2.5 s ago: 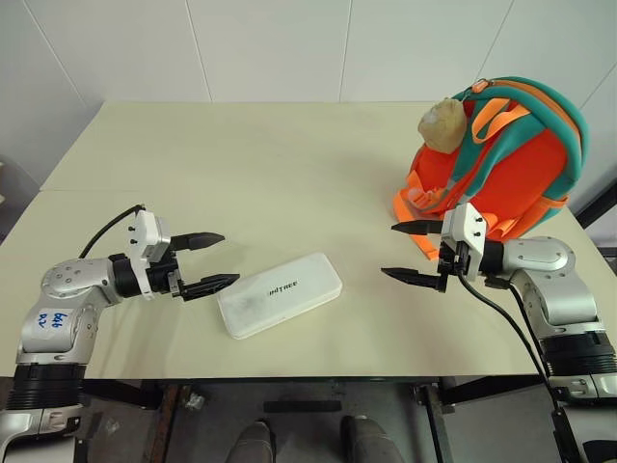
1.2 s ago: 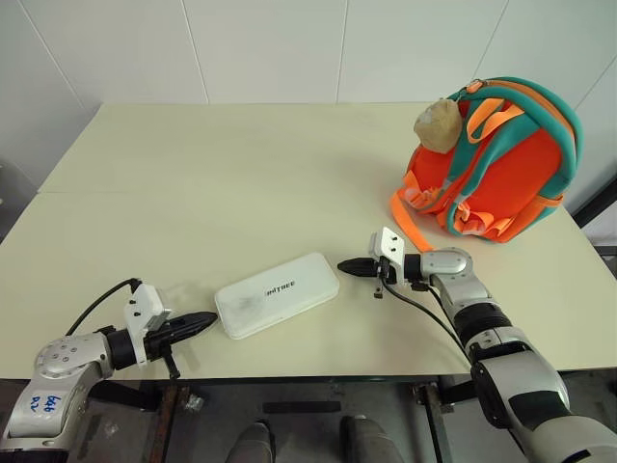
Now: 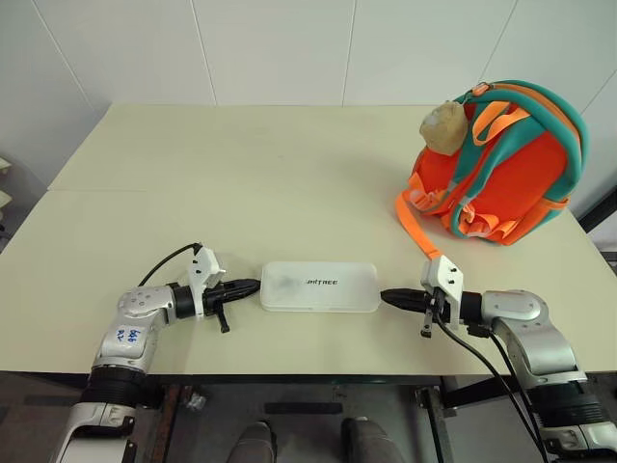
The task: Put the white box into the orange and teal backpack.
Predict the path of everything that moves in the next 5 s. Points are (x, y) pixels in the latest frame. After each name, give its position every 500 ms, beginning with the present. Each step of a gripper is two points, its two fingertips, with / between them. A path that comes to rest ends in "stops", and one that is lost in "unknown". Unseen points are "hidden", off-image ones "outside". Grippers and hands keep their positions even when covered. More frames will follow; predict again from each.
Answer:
white plastic box: (320, 287) (326, 287) (326, 287) (326, 287) (326, 287) (314, 284) (316, 270) (309, 254) (289, 246) (265, 242) (243, 241)
orange and teal backpack: (500, 161) (500, 161) (500, 161) (500, 161) (500, 161) (500, 161) (500, 161) (500, 161) (498, 159) (480, 157) (448, 168)
beige plush zipper charm: (443, 126) (443, 126) (443, 126) (443, 126) (443, 126) (443, 126) (443, 126) (443, 126) (440, 123) (421, 120) (386, 143)
left gripper: (260, 282)/(260, 287) (268, 280)/(267, 284) (246, 271)/(258, 298) (264, 287)/(273, 285) (273, 287)/(286, 279) (292, 282)/(305, 277) (293, 275)/(303, 272) (285, 265)/(294, 264) (267, 255)/(276, 261) (249, 252)/(256, 259) (230, 250)/(238, 257)
right gripper: (381, 292)/(381, 296) (386, 288)/(387, 294) (407, 265)/(395, 302) (392, 284)/(389, 321) (383, 282)/(377, 319) (372, 283)/(367, 320) (384, 274)/(376, 311) (431, 239)/(410, 271) (480, 176)/(441, 195) (424, 161)/(397, 171) (386, 186)/(377, 193)

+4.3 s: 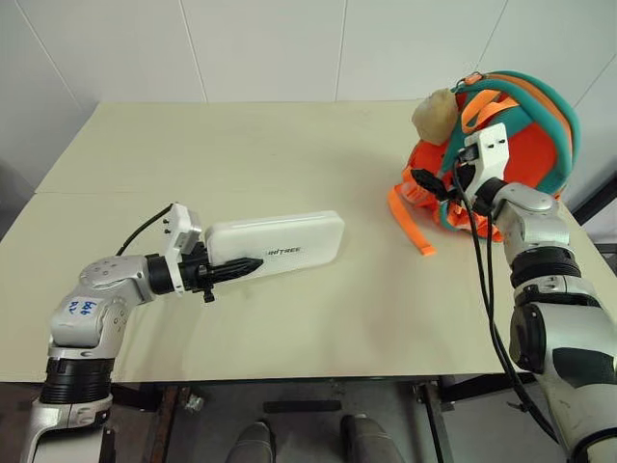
white plastic box: (275, 245) (251, 238) (232, 244) (217, 249) (214, 243) (228, 219) (264, 225) (335, 222) hidden hidden hidden
orange and teal backpack: (494, 156) (460, 158) (430, 183) (406, 202) (405, 243) (401, 234) (399, 234) (397, 235) (393, 239) (392, 236) (390, 233)
beige plush zipper charm: (436, 117) (398, 125) (368, 169) (344, 201) (335, 247) (340, 241) (340, 246) (326, 249) (319, 255) (318, 248) (322, 244)
left gripper: (256, 255)/(264, 261) (237, 248)/(245, 255) (219, 253)/(228, 259) (205, 258)/(214, 263) (204, 252)/(213, 258) (214, 236)/(223, 242) (241, 238)/(249, 245) (308, 233)/(314, 242) (339, 211)/(340, 243) (298, 205)/(294, 252) (310, 215)/(310, 275)
right gripper: (449, 157)/(411, 171) (387, 166)/(377, 172) (386, 217)/(378, 224) (385, 256)/(379, 263) (389, 313)/(385, 323) (389, 292)/(385, 300) (379, 290)/(375, 297) (369, 294)/(365, 301) (363, 299)/(359, 307) (362, 292)/(358, 299) (358, 287)/(354, 293)

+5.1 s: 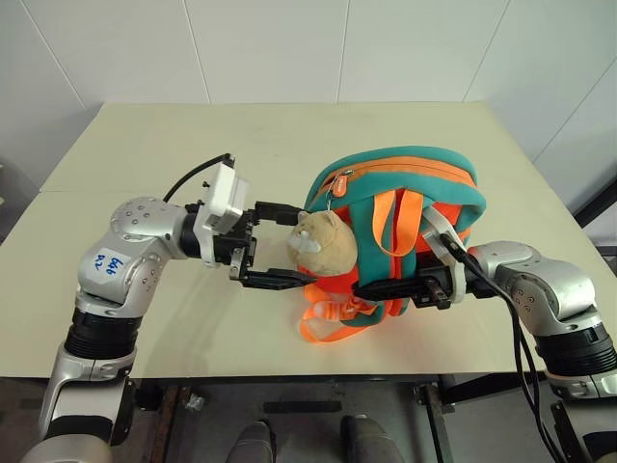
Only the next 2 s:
beige plush zipper charm: (323, 243) (322, 237) (245, 216) (280, 251) (279, 264)
left gripper: (316, 217)/(317, 280) (320, 222)/(327, 254) (243, 204)/(250, 230) (280, 239)/(289, 258) (255, 251)/(265, 290)
right gripper: (358, 287)/(353, 292) (354, 286)/(349, 292) (358, 285)/(353, 290) (353, 290)/(349, 295) (377, 264)/(366, 270)

